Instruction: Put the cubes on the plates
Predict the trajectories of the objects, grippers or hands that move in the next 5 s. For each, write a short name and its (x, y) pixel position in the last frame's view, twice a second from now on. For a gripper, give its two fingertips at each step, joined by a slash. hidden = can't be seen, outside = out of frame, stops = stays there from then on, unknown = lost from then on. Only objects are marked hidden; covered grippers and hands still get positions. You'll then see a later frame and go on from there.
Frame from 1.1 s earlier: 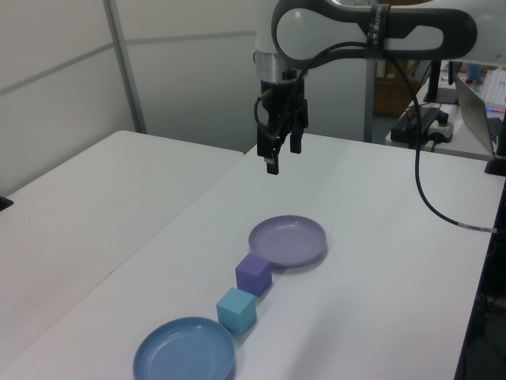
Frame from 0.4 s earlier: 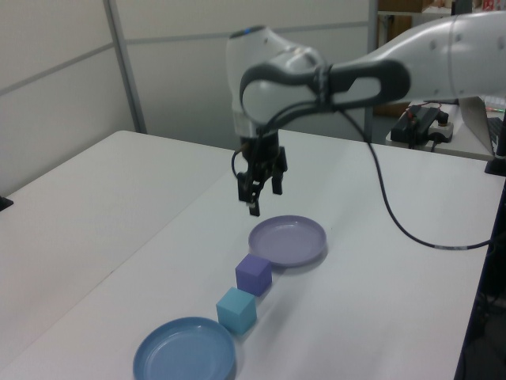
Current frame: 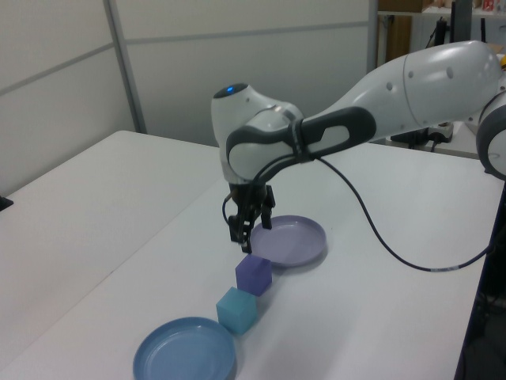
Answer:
purple cube: (254, 275) (254, 275) (254, 275) (252, 266) (264, 243) (280, 227) (280, 240) stops
light blue cube: (236, 310) (236, 310) (236, 310) (236, 310) (236, 310) (236, 310) (236, 310) (236, 310) (236, 310) (234, 310) (207, 302)
gripper: (267, 229)/(249, 252) (265, 248)/(248, 274) (267, 255)/(251, 281) (261, 265)/(249, 282) (279, 218)/(266, 231) (291, 213)/(273, 231) (263, 233)/(244, 257) (243, 272)/(224, 300) (250, 289)/(233, 318) (248, 301)/(236, 320) (221, 292)/(207, 311)

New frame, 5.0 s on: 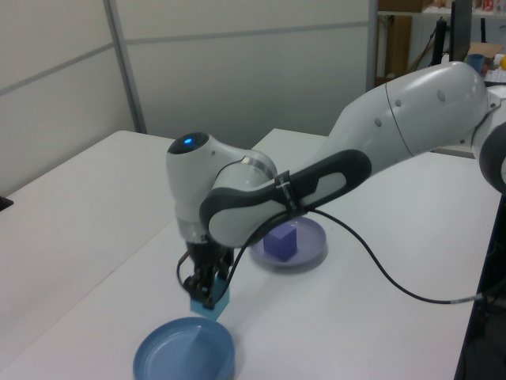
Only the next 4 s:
light blue cube: (210, 297) (194, 336) (190, 345) stops
gripper: (224, 288)/(210, 306) (207, 335)/(191, 359) (206, 308)/(178, 341) (268, 214)/(241, 244) (301, 168)/(280, 190) (295, 160)/(275, 182) (298, 156)/(276, 175) (301, 155)/(278, 174) (303, 153)/(280, 172)

